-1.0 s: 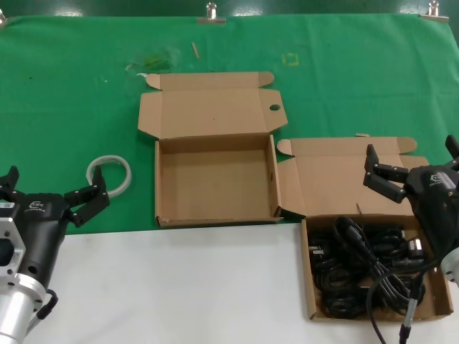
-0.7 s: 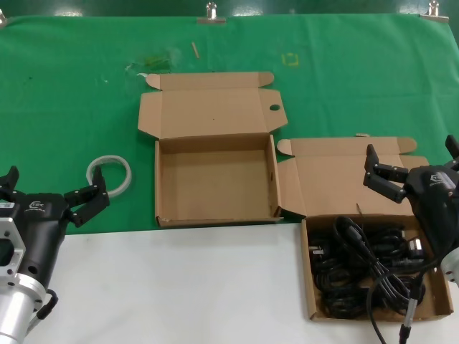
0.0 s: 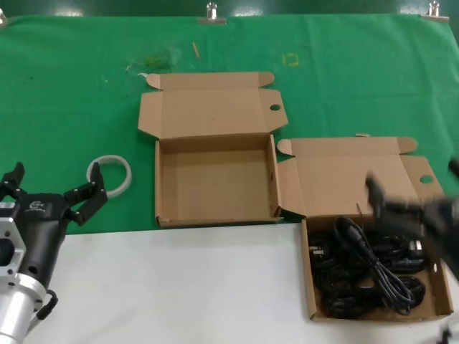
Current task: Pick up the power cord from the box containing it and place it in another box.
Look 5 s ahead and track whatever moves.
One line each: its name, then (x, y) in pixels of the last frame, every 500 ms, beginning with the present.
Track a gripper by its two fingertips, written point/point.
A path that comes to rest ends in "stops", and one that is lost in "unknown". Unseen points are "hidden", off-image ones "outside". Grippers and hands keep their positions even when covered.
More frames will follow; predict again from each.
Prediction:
bundled black power cord: (374, 265) (374, 265) (374, 265) (372, 264) (376, 261) (362, 208) (266, 153) (243, 166) (243, 184) stops
robot's left gripper: (25, 158)/(99, 161) (36, 154)/(92, 157) (54, 150)/(78, 152) (61, 150)/(71, 150) stops
robot's right gripper: (371, 164)/(453, 148) (376, 302)/(448, 277) (362, 294)/(420, 277) (353, 282)/(392, 268) (365, 276)/(382, 270) (381, 237)/(390, 233) (278, 156)/(286, 150) (230, 165)/(235, 159) (242, 173)/(253, 161) (281, 96)/(316, 73) (285, 95)/(349, 58)

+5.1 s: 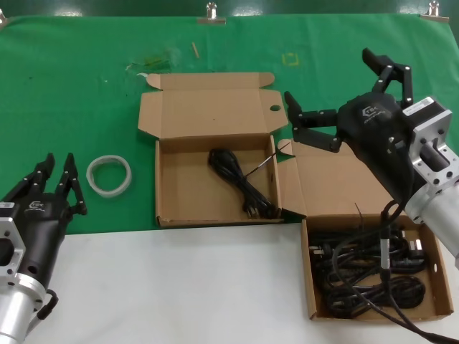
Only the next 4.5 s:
robot's left gripper: (60, 150)/(72, 150) (51, 151)/(80, 152) (34, 155)/(94, 157) (23, 159)/(101, 162) stops
robot's right gripper: (287, 95)/(355, 57) (301, 95)/(379, 60) (321, 102)/(400, 75) (343, 120)/(421, 102) (363, 147)/(439, 137) (365, 150)/(441, 140) stops

